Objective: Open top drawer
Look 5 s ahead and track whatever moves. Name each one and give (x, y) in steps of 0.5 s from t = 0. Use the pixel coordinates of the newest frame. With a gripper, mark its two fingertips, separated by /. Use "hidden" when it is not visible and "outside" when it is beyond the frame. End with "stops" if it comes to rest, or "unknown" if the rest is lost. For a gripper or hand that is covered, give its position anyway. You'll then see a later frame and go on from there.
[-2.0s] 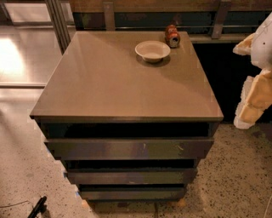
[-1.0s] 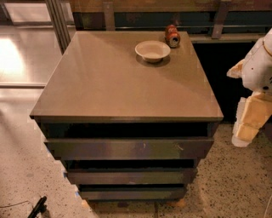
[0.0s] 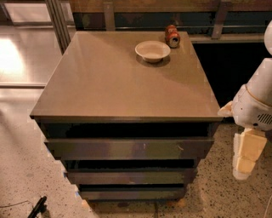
robot gripper: (218, 114)/(240, 178) (218, 119)/(243, 183) (212, 122)/(236, 184) (203, 124)/(225, 181) (201, 125)/(222, 181) (199, 130)/(222, 185) (194, 139)/(220, 193) (192, 139)/(218, 192) (187, 138)/(213, 188) (183, 136)/(207, 185) (180, 135)/(204, 183)

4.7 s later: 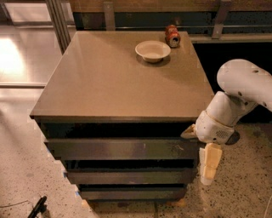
gray top drawer: (129, 144) (129, 144) (129, 144) (129, 144) (129, 144) (129, 144) (129, 144) (129, 151) (128, 164) (128, 164) (128, 168)
robot gripper: (181, 136)/(206, 184) (180, 134)/(203, 183) (179, 132)/(201, 182) (176, 132)/(198, 181) (174, 132)/(194, 180) (169, 134)/(190, 182) (169, 135)/(190, 182) (172, 142)/(200, 193) (181, 157)/(218, 212) (181, 161)/(221, 216) (185, 169)/(228, 216)

